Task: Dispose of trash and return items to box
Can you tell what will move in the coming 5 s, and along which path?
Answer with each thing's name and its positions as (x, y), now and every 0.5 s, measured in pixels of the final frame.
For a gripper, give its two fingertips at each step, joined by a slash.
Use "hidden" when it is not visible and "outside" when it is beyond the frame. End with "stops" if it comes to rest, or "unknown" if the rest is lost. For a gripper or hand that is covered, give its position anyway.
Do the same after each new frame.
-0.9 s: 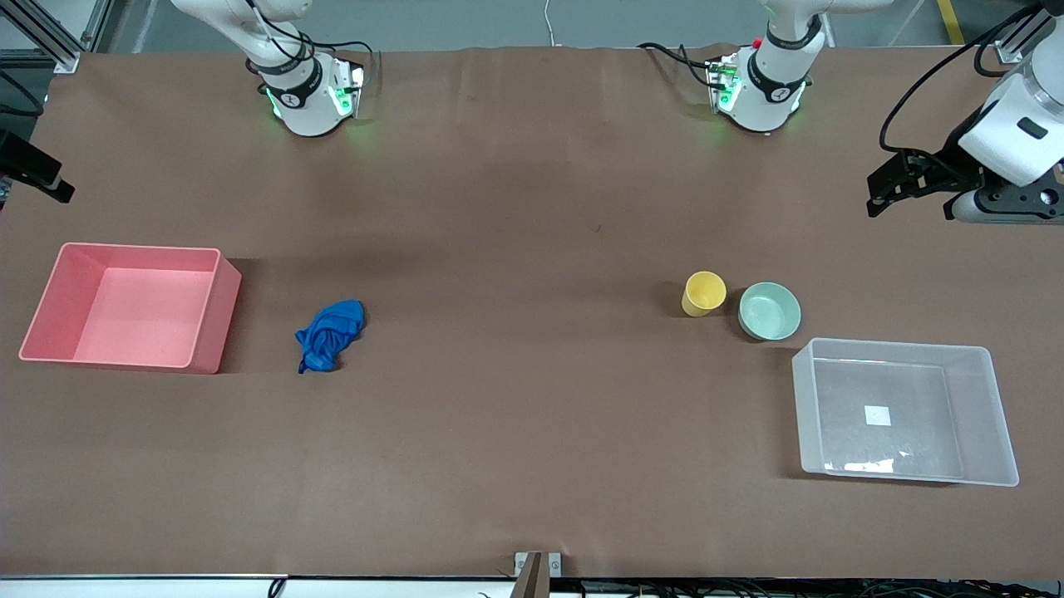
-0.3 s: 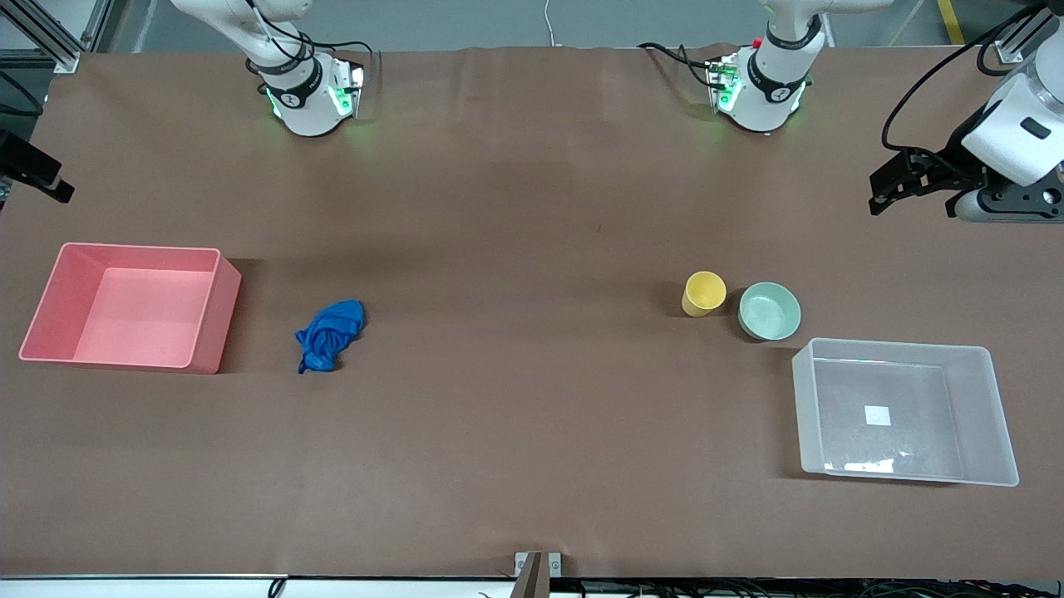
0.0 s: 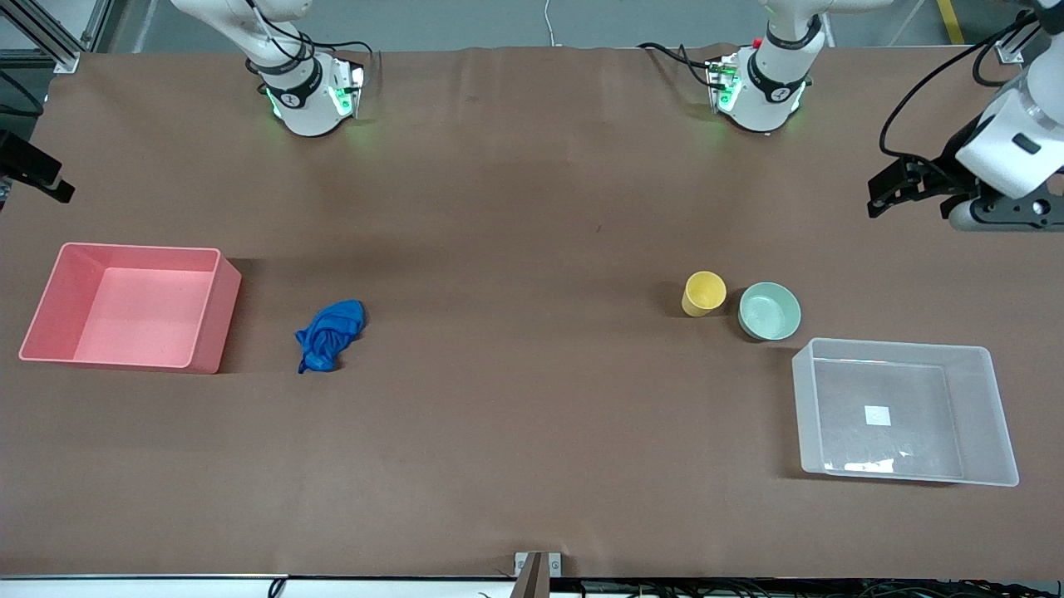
crumpled blue cloth: (331, 334) (331, 334) (331, 334) (331, 334) (331, 334) (331, 334) (265, 318) (197, 300) (132, 289) (151, 296) (172, 299)
mint green bowl: (770, 311) (770, 311) (770, 311) (770, 311) (772, 307) (786, 287) (812, 326) (839, 368) (862, 404) stops
robot's left gripper: (874, 212)/(940, 213) (855, 254)/(912, 255) (804, 279)/(850, 280) (781, 310)/(821, 311) (788, 312)/(801, 312) (810, 293)/(812, 293) (896, 331)/(898, 331) (907, 406)/(909, 406) (886, 406)/(889, 406) (893, 413)/(923, 414) (924, 352)/(980, 358)
robot's right gripper: outside/(68, 196) outside/(68, 196) (100, 243)/(166, 244) (267, 319)/(317, 319) (300, 331)/(343, 331) (304, 340)/(343, 340) (320, 344)/(335, 344) (281, 322)/(291, 323) (111, 301)/(122, 302) (140, 307)/(149, 307) (157, 307)/(168, 307)

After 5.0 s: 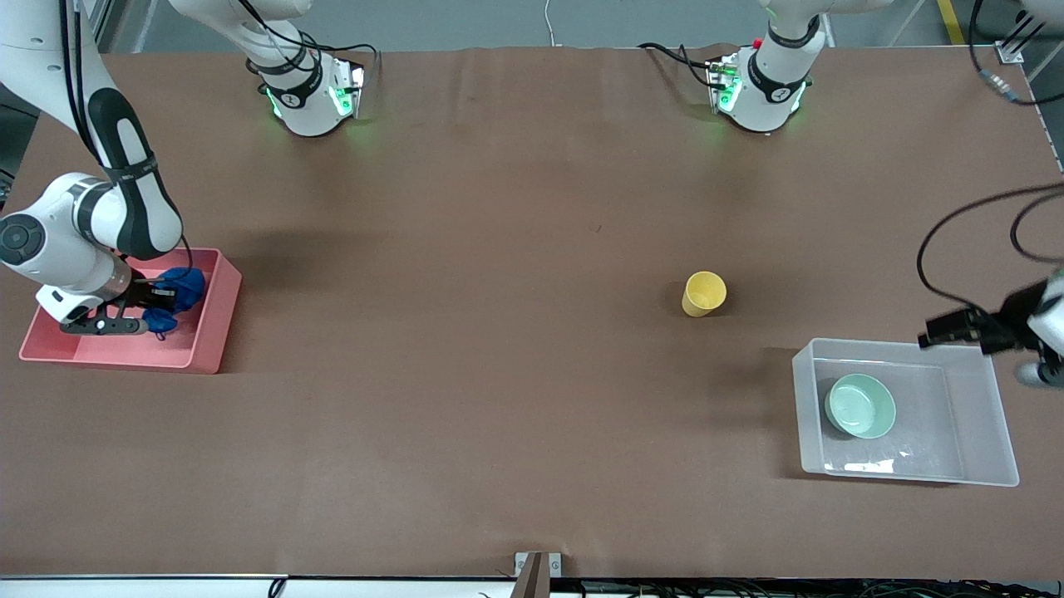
yellow cup: (703, 294) (703, 294) (703, 294) (703, 294) (737, 310) (780, 330) (819, 349) (833, 364) (848, 379) (861, 392) (861, 392)
robot's left gripper: (923, 344)/(980, 349) (835, 268)/(894, 271) (749, 272)/(799, 276) (710, 290)/(752, 295) (701, 295)/(721, 297) (726, 308)/(728, 308) (853, 362)/(855, 362) (898, 394)/(899, 394) (881, 392)/(886, 393) (900, 404)/(943, 408) (902, 334)/(964, 333)
robot's right gripper: (157, 307)/(170, 307) (115, 307)/(160, 306) (33, 274)/(91, 283) outside/(68, 206) outside/(63, 205) stops

